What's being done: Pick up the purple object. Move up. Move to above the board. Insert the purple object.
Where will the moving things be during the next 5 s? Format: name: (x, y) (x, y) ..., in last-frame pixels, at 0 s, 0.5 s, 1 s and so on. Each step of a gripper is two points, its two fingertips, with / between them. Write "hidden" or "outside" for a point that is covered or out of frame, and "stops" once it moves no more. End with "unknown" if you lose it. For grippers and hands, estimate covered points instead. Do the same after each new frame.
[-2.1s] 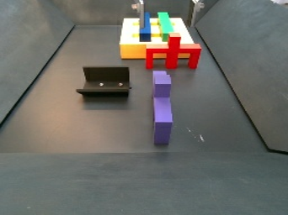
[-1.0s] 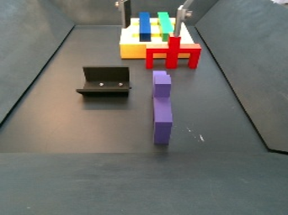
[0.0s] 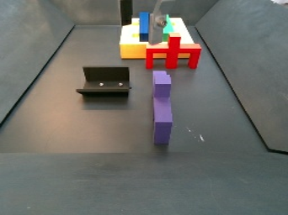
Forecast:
purple three-legged block: (162, 107) (162, 107) (162, 107) (162, 107) (162, 107) (162, 107) (162, 106) (162, 105) (161, 105) (162, 102) (163, 83)
gripper: (126, 24)/(152, 42) (135, 41)/(150, 63) (147, 54)/(154, 79) (154, 59)/(156, 85) (156, 66)/(160, 90) (156, 75)/(161, 99) (158, 76)/(161, 100) (159, 79)/(160, 90) (158, 81)/(160, 92) (158, 81)/(160, 92) (160, 60)/(162, 70)

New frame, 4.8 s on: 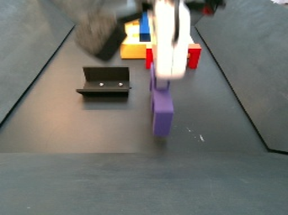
purple three-legged block: (162, 97) (166, 61) (175, 9) (176, 1) hidden hidden hidden hidden hidden (160, 0) (159, 0)
gripper: (159, 72)/(160, 83) (163, 26)/(165, 34) outside outside outside outside outside outside outside outside outside

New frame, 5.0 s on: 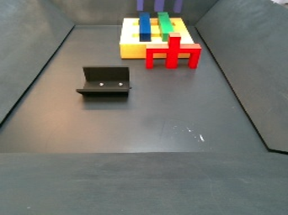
purple three-legged block: (159, 0) (155, 2) (153, 2) (155, 2) (156, 3) (155, 4) (155, 4) (154, 3) (153, 1) (150, 0) (148, 0)

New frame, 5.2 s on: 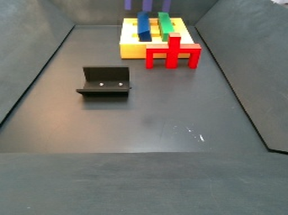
purple three-legged block: (148, 0) (148, 1) (149, 1) (151, 1) (152, 1) (151, 1) (148, 1) (150, 1) (152, 1) (153, 2) (154, 2)

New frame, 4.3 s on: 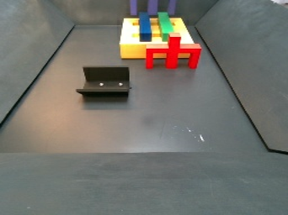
purple three-legged block: (153, 1) (154, 2) (155, 3) (156, 3) (156, 5) (155, 8) stops
gripper: outside outside outside outside outside outside (149, 0)/(159, 0) (148, 1)/(159, 1) (148, 0)/(159, 0) (148, 1)/(158, 0) outside

